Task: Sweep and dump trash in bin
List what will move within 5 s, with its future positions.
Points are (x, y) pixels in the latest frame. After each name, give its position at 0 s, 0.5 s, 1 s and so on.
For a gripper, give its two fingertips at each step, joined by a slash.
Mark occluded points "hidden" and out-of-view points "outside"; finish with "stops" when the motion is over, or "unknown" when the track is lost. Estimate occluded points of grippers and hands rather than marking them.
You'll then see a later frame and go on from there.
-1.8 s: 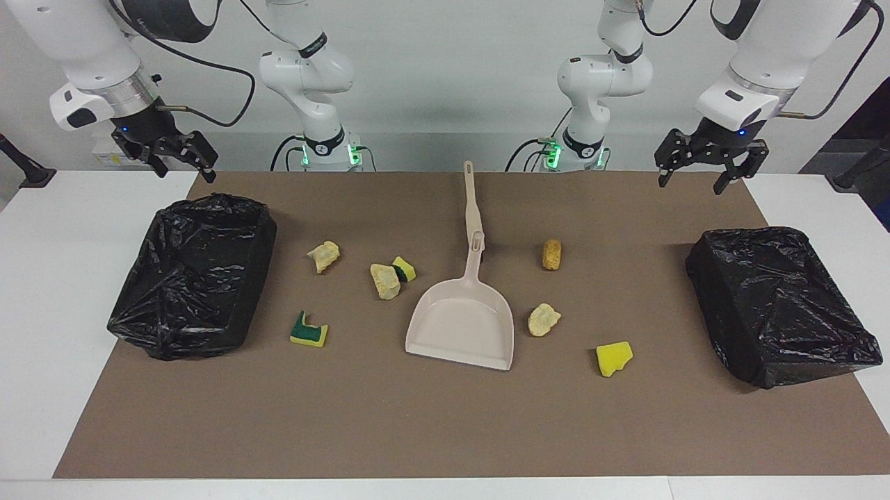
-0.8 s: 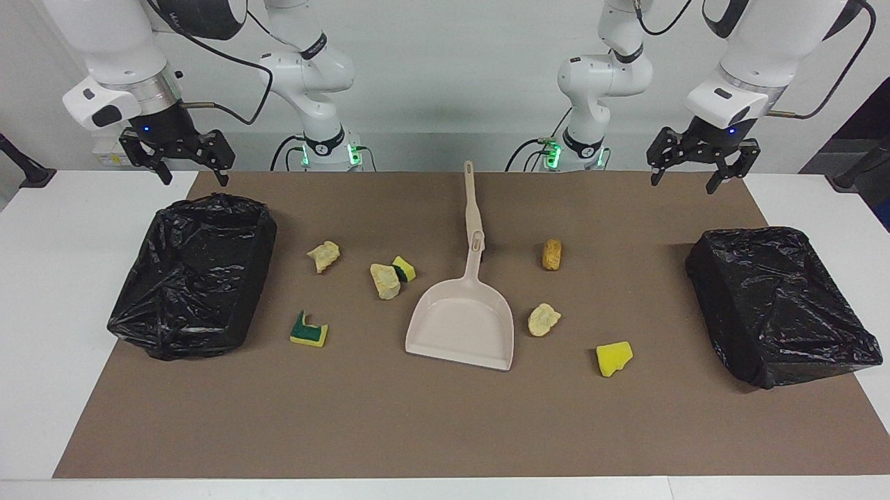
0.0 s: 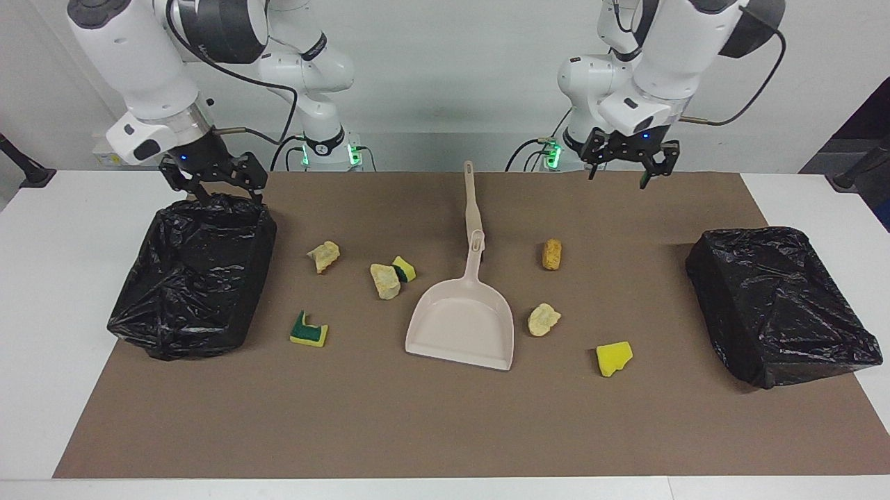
beige dustpan: (462, 314) (462, 314) (462, 314) (462, 314) (462, 314) (458, 317) (439, 337) (424, 349) (426, 334) (433, 310) (439, 306)
beige hand brush with black bristles: (473, 207) (473, 207) (473, 207) hidden hidden hidden hidden (487, 221) (534, 230) (585, 240) (626, 265)
robot's left gripper: (555, 174)/(600, 180) (485, 163)/(523, 168) (466, 178)/(501, 181) (461, 190)/(495, 193) (462, 193)/(493, 195) (467, 194)/(480, 196) (466, 192)/(475, 193) (475, 194)/(483, 194) (526, 199)/(536, 200) (564, 200)/(575, 200) (613, 219)/(625, 220)
robot's right gripper: (236, 219)/(283, 217) (327, 252)/(369, 254) (409, 252)/(447, 260) (450, 248)/(486, 259) (451, 257)/(482, 265) (461, 261)/(473, 263) (443, 272)/(457, 269) (379, 302)/(391, 295) (364, 298)/(373, 288) (379, 291)/(384, 279) (381, 290)/(385, 279)

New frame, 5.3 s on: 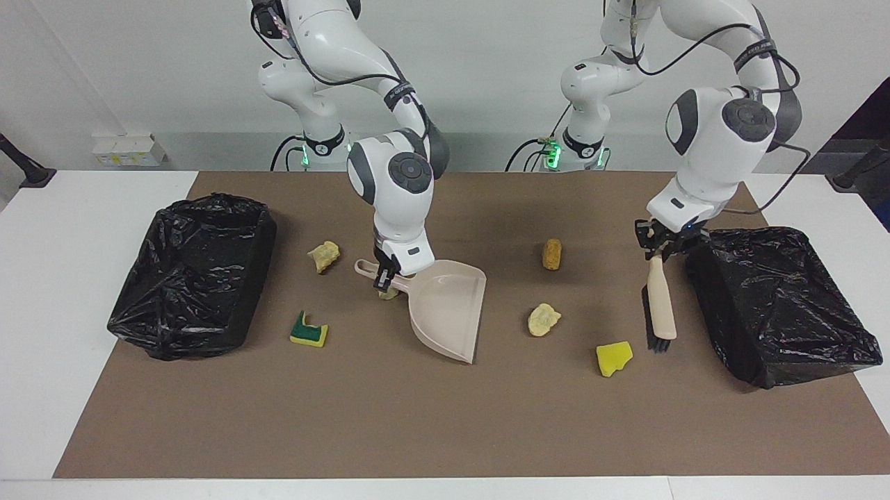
beige dustpan: (441, 306) (446, 297) (449, 291) (449, 290) (448, 289) (450, 283) (453, 274) stops
beige hand brush with black bristles: (658, 299) (651, 343) (601, 324) (533, 290) (492, 268) (546, 261) (600, 250) (584, 239) (537, 239) (504, 241) (482, 246)
yellow sponge piece: (613, 358) (613, 358) (574, 342) (509, 309) (466, 295) (461, 287) (463, 279) (463, 276) (463, 276) (464, 276) (457, 279)
pale bread piece with striped crust: (544, 319) (544, 319) (544, 319) (496, 292) (466, 274) (462, 265) (464, 257) stops
golden-brown bread roll: (552, 254) (552, 254) (552, 254) (552, 254) (552, 254) (552, 254) (552, 254) (552, 254) (522, 259) (496, 261) (477, 271)
robot's left gripper: (649, 258)/(662, 260) (649, 302)/(661, 304) (607, 287)/(618, 290) (536, 253)/(546, 255) (482, 232)/(492, 234) (529, 225)/(539, 225) (596, 223)/(606, 221) (569, 212)/(578, 209) (514, 215)/(523, 214) (489, 214)/(498, 213) (460, 222)/(469, 222)
robot's right gripper: (384, 289)/(388, 278) (391, 284)/(395, 273) (394, 280)/(397, 268) (393, 279)/(396, 268) (392, 278)/(396, 267) (397, 280)/(398, 269) (399, 276)/(399, 264) stops

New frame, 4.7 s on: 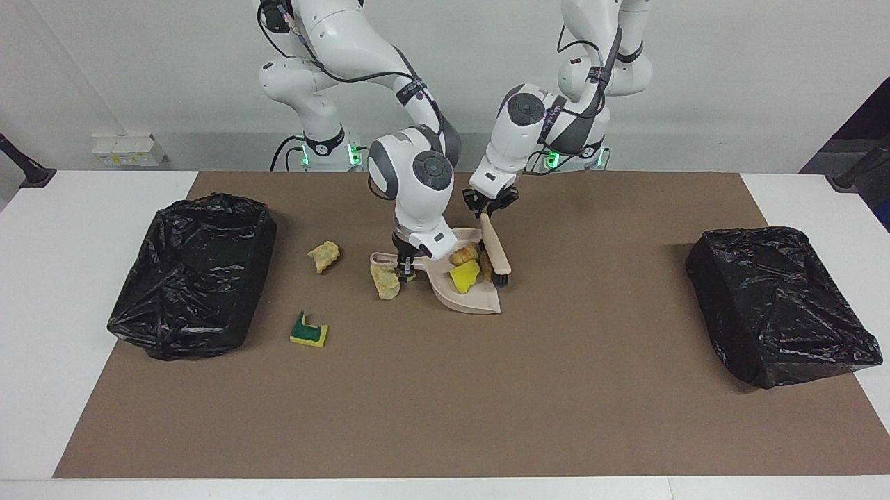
beige dustpan: (455, 271) (460, 271) (463, 266) (447, 267) (396, 274) (311, 278) (214, 262) (177, 255) (174, 240) (186, 235) (250, 257)
beige hand brush with black bristles: (494, 242) (475, 248) (509, 230) (519, 219) (514, 212) (493, 202) (480, 196) stops
yellow sponge piece: (464, 276) (452, 280) (453, 277) (438, 279) (384, 286) (295, 288) (195, 272) (161, 263) (195, 271) hidden (211, 276)
pale bread piece with striped crust: (464, 254) (456, 256) (456, 252) (443, 253) (398, 257) (318, 258) (223, 244) (189, 238) (219, 250) (234, 257) (234, 258)
golden-brown bread roll: (488, 261) (470, 277) (475, 269) (462, 271) (410, 279) (323, 283) (223, 270) (189, 267) (216, 280) (229, 286) (229, 286)
robot's left gripper: (478, 218)/(487, 217) (460, 220)/(469, 220) (490, 200)/(499, 199) (510, 190)/(519, 188) (497, 187)/(506, 186) (484, 175)/(492, 174) (470, 171)/(479, 171) (464, 174)/(492, 176) (537, 181)/(576, 185) (634, 150)/(683, 155) (654, 161)/(706, 168)
robot's right gripper: (401, 273)/(401, 262) (406, 274)/(407, 263) (406, 277)/(405, 266) (398, 275)/(397, 263) (340, 280)/(342, 267) (246, 276)/(251, 263) (137, 257)/(144, 244) (91, 235)/(99, 222) (110, 209)/(120, 197) (91, 192)/(102, 180) (181, 217)/(194, 208)

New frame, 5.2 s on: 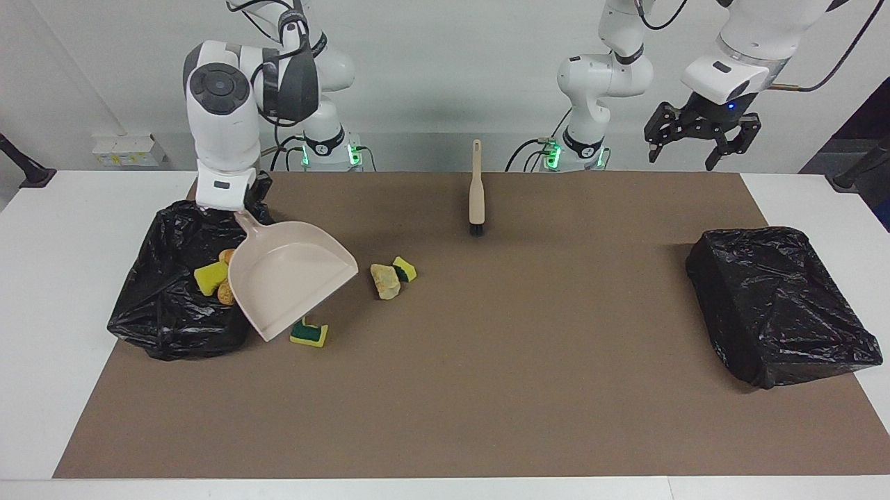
beige dustpan: (286, 271) (368, 287) (437, 295) (475, 307) stops
beige hand brush with black bristles: (477, 193) (477, 193) (477, 193) hidden hidden (477, 193) (477, 193) (477, 193) (477, 193) (474, 192) (438, 192)
robot's left gripper: (655, 159)/(708, 166) (659, 158)/(711, 165) (667, 160)/(719, 165) (672, 160)/(725, 165) (666, 159)/(719, 165) (676, 160)/(728, 165) (676, 160)/(728, 165) (676, 160)/(728, 165) (676, 160)/(728, 165) (676, 160)/(728, 165) (655, 167)/(707, 173)
robot's right gripper: (233, 222)/(247, 214) (344, 233)/(359, 229) (426, 237)/(440, 237) (470, 254)/(483, 254) (469, 251)/(490, 251) (464, 212)/(501, 212) (471, 172)/(505, 171) (465, 163)/(490, 164) (471, 165)/(481, 166) (474, 162)/(483, 162) (438, 147)/(448, 147)

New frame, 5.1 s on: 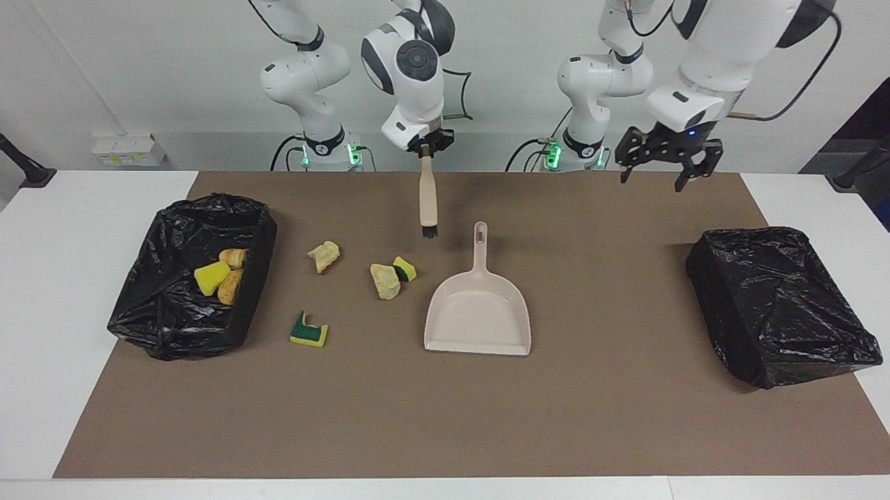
beige dustpan: (478, 306) (478, 306) (478, 306) (489, 313) (501, 321) (520, 313) (519, 293) (495, 275) (483, 265) stops
beige hand brush with black bristles: (428, 192) (344, 243) (293, 293) (312, 297) (334, 298) (350, 275) (331, 261) (311, 257) (309, 249) (339, 251) (389, 249)
ragged bread piece with striped crust: (324, 256) (324, 256) (324, 256) (324, 256) (324, 256) (324, 256) (324, 256) (324, 253) (324, 250) (348, 251) (400, 249)
pale yellow bread chunk: (385, 281) (385, 281) (385, 281) (385, 281) (385, 281) (394, 276) (394, 276) (394, 276) (394, 276) (396, 276) (426, 268)
small yellow sponge with dark edge: (403, 269) (403, 269) (403, 269) (403, 269) (403, 269) (405, 262) (403, 260) (403, 260) (403, 260) (405, 259) (434, 252)
green and yellow sponge piece: (309, 331) (309, 331) (310, 332) (332, 324) (355, 315) (377, 297) (371, 297) (371, 297) (371, 297) (374, 297) (415, 291)
robot's left gripper: (625, 181)/(675, 188) (507, 221)/(547, 231) (462, 255)/(497, 265) (479, 264)/(491, 268) (522, 277)/(534, 284) (558, 277)/(567, 287) (562, 266)/(568, 277) (534, 253)/(537, 264) (523, 249)/(525, 259) stops
robot's right gripper: (422, 155)/(431, 155) (344, 203)/(354, 203) (280, 252)/(291, 252) (267, 285)/(278, 284) (313, 263)/(323, 261) (334, 238)/(343, 236) (318, 221)/(328, 219) (298, 220)/(308, 219) (297, 212)/(306, 211) (335, 218)/(345, 219) (384, 222)/(393, 223)

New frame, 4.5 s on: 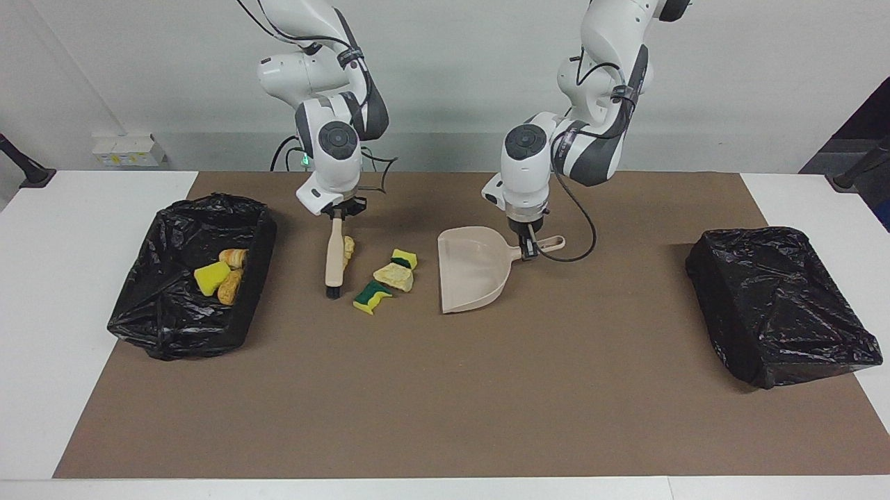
beige dustpan: (483, 265) (483, 267) (483, 268) (483, 268) (483, 268) (485, 270) (497, 265) (562, 262) (666, 262) (759, 264) (827, 271)
beige hand brush with black bristles: (335, 251) (385, 249) (431, 245) (449, 241) (428, 241) (383, 252) (348, 265) (352, 270) (379, 272) (425, 268) (453, 245)
ragged bread piece with striped crust: (345, 251) (397, 249) (444, 246) (467, 246) (460, 250) (461, 251) (473, 246) (534, 242) (630, 243) (719, 245) (784, 250)
pale yellow bread chunk: (394, 276) (424, 269) (458, 265) (483, 269) (483, 271) (485, 272) (498, 268) (566, 265) (673, 265) (766, 265) (833, 271)
small yellow sponge with dark edge: (403, 260) (432, 253) (464, 250) (487, 252) (484, 253) (486, 254) (499, 251) (563, 247) (662, 247) (752, 247) (820, 252)
green and yellow sponge piece: (371, 297) (412, 291) (452, 287) (477, 288) (478, 290) (481, 292) (492, 289) (560, 287) (670, 287) (765, 289) (832, 297)
robot's left gripper: (524, 250)/(526, 260) (524, 249)/(527, 260) (524, 249)/(528, 260) (523, 248)/(526, 259) (523, 248)/(526, 259) (524, 250)/(528, 260) (536, 250)/(539, 261) (591, 244)/(594, 256) (717, 241)/(727, 253) (814, 237)/(826, 249) outside
robot's right gripper: (333, 217)/(342, 218) (381, 223)/(390, 223) (435, 208)/(444, 208) (455, 203)/(464, 202) (427, 205)/(437, 205) (387, 212)/(397, 213) (341, 225)/(352, 226) (345, 226)/(356, 227) (370, 227)/(382, 227) (431, 232)/(441, 232) (447, 205)/(457, 205)

